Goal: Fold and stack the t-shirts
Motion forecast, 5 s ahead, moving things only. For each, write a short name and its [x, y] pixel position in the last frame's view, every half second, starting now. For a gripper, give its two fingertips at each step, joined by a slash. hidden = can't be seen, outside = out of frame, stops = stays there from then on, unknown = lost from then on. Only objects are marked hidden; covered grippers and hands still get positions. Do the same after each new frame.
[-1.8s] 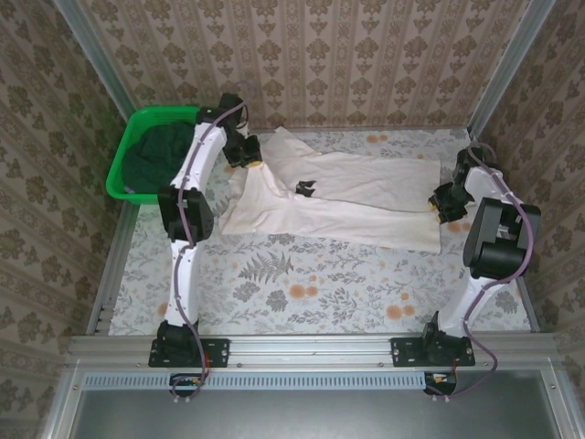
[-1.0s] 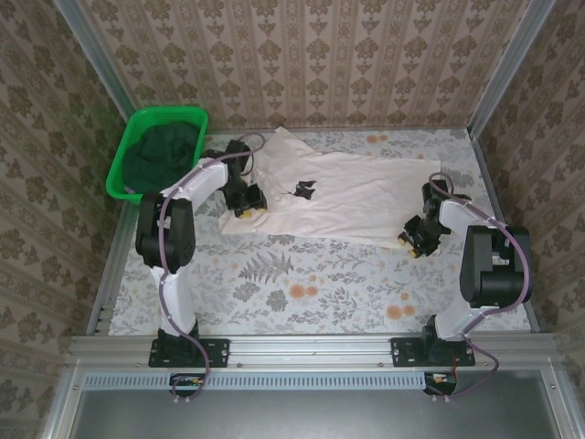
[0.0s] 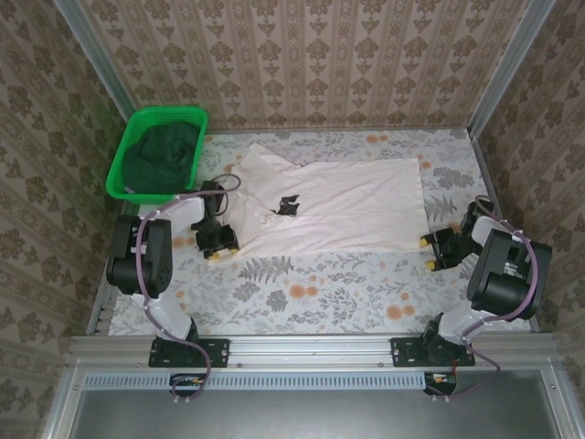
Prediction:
white t-shirt: [320, 205] [315, 211] [311, 218] [311, 218] [311, 218] [312, 219] [316, 228] stops
robot's left gripper: [219, 257]/[233, 253] [218, 273]/[234, 267] [211, 263]/[232, 254] [211, 284]/[226, 273] [211, 282]/[218, 276] [212, 275]/[212, 275] [205, 285]/[209, 282] [199, 239]/[210, 233] [231, 250]/[237, 246] [233, 258]/[239, 255] [232, 258]/[239, 255]
robot's right gripper: [422, 248]/[428, 265] [430, 261]/[432, 267] [425, 251]/[432, 265] [421, 247]/[428, 259] [423, 254]/[425, 257] [431, 256]/[431, 257] [434, 272]/[437, 277] [389, 218]/[402, 231] [276, 236]/[289, 233] [260, 234]/[273, 230] [259, 236]/[270, 232]

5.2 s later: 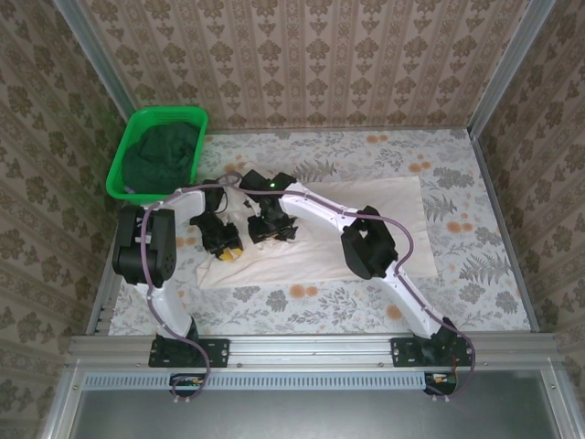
white t-shirt: [317, 232] [317, 232] [317, 232] [317, 232] [316, 232] [314, 232] [311, 233] [311, 234] [315, 239] [314, 246] [314, 246]
robot's left gripper: [231, 258]/[238, 255] [231, 257]/[237, 254] [230, 258]/[237, 255] [230, 258]/[236, 255] [230, 258]/[234, 256] [227, 259]/[234, 256] [219, 230]/[232, 226] [226, 268]/[238, 266] [216, 284]/[229, 280] [207, 267]/[225, 261] [239, 163]/[251, 157]
robot's right gripper: [258, 240]/[269, 236] [260, 244]/[270, 239] [264, 247]/[270, 245] [271, 240]/[272, 240] [283, 225]/[284, 225] [291, 202]/[305, 204] [334, 220]/[348, 223] [384, 264]/[392, 269] [394, 278]/[402, 287] [391, 267]/[406, 285] [399, 200]/[411, 213]

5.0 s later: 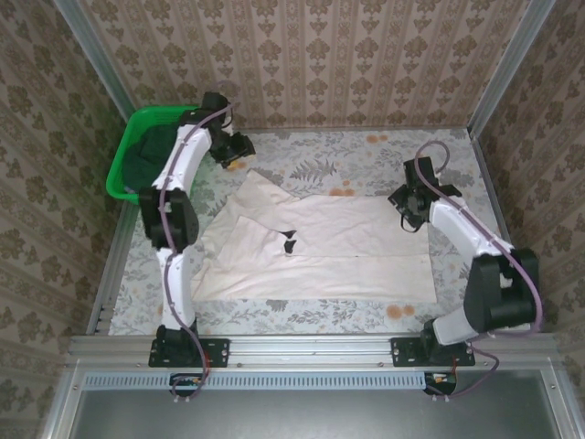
robot's left gripper: [238, 163]/[250, 157] [247, 173]/[256, 168] [242, 173]/[252, 169] [244, 177]/[251, 175] [244, 177]/[250, 175] [244, 176]/[248, 175] [244, 176]/[248, 175] [246, 171]/[247, 171] [251, 171]/[251, 171] [253, 153]/[253, 153] [253, 155]/[253, 155]
robot's right gripper: [398, 201]/[410, 214] [409, 182]/[419, 193] [405, 185]/[415, 196] [407, 187]/[416, 197] [408, 187]/[417, 197] [408, 187]/[416, 196] [408, 189]/[416, 197] [407, 189]/[415, 197] [420, 190]/[428, 198] stops

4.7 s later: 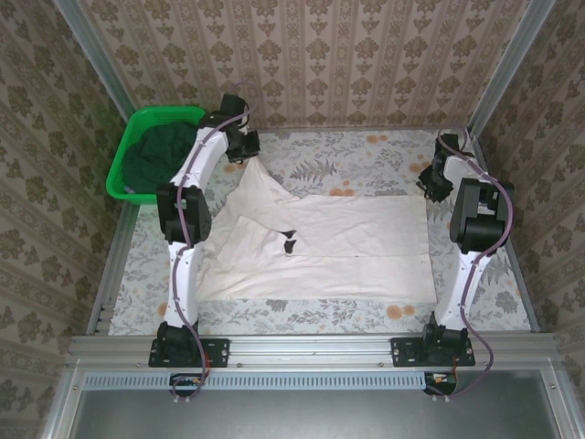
white t-shirt: [314, 244] [314, 244] [314, 244] [314, 244] [314, 244] [315, 247] [316, 253] [315, 259] [314, 261] [314, 261] [316, 254]
robot's left gripper: [253, 155]/[253, 155] [253, 155]/[253, 155] [254, 157]/[254, 157] [256, 158]/[256, 158] [256, 162]/[256, 162] [243, 173]/[243, 173] [226, 231]/[227, 231] [199, 234]/[212, 226] [212, 231]/[231, 226] [219, 222]/[232, 219] [215, 215]/[215, 215]
robot's right gripper: [423, 190]/[429, 196] [423, 191]/[428, 197] [420, 192]/[425, 197] [421, 196]/[422, 196] [419, 189]/[420, 189] [421, 191]/[422, 192] [428, 220]/[428, 220] [442, 228]/[448, 238] [397, 233]/[403, 239] [403, 229]/[409, 235] [415, 229]/[420, 234]

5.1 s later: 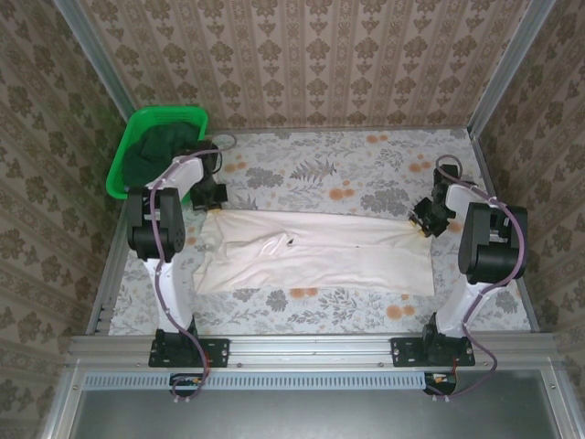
robot's left gripper: [214, 211]/[214, 211] [207, 191]/[223, 188] [238, 219]/[246, 218] [240, 225]/[248, 223] [239, 225]/[248, 223] [238, 225]/[248, 222] [238, 225]/[247, 222] [236, 223]/[246, 221] [235, 222]/[247, 219] [227, 201]/[242, 198] [225, 244]/[234, 238]
robot's right gripper: [415, 225]/[421, 232] [408, 205]/[418, 217] [301, 233]/[309, 236] [278, 241]/[283, 242] [274, 242]/[282, 244] [277, 246]/[281, 247] [278, 246]/[279, 246] [282, 246]/[283, 246] [288, 250]/[292, 252] [300, 231]/[308, 236] [318, 208]/[326, 215]

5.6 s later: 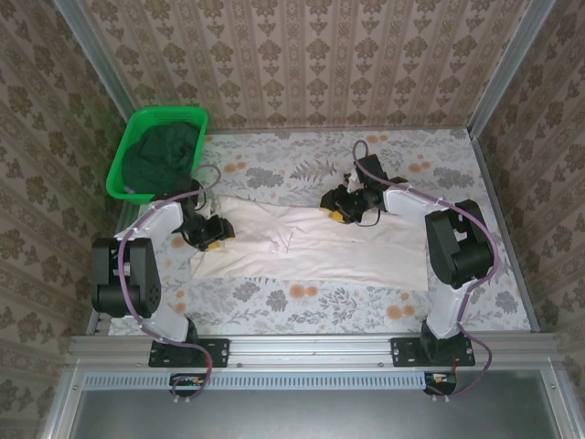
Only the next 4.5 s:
white t-shirt: [313, 245] [313, 245] [313, 245] [313, 245] [313, 245] [313, 245] [312, 245] [310, 244] [338, 233] [370, 230]
robot's left gripper: [219, 245]/[231, 238] [226, 243]/[235, 239] [228, 241]/[231, 239] [228, 249]/[237, 241] [233, 249]/[236, 246] [231, 250]/[233, 248] [212, 241]/[222, 232] [240, 228]/[246, 225] [268, 187]/[277, 185] [324, 159]/[336, 154]
robot's right gripper: [321, 208]/[330, 215] [320, 208]/[328, 215] [320, 212]/[328, 219] [320, 214]/[329, 221] [320, 214]/[329, 221] [322, 215]/[330, 222] [332, 217]/[340, 225] [371, 220]/[377, 226] [396, 234]/[404, 245] [392, 246]/[405, 256]

